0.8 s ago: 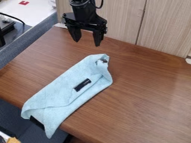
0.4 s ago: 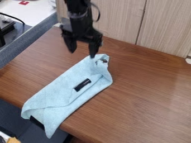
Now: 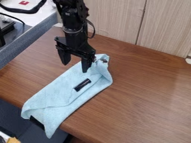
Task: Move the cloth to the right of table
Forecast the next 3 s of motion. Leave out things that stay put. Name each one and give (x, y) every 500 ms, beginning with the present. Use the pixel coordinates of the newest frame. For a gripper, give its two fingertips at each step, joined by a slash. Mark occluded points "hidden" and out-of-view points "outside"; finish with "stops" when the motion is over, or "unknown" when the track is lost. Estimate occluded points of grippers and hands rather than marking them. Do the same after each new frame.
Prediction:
light blue cloth: (68, 92) (70, 91) (72, 89) (77, 85) (84, 79) (91, 73) (93, 72)
black robot gripper: (65, 65)/(84, 73) (67, 70)/(85, 78) (69, 75)/(86, 83) (74, 73)/(90, 81) (81, 68)/(97, 75) (87, 62)/(103, 68) (90, 50)/(107, 55)

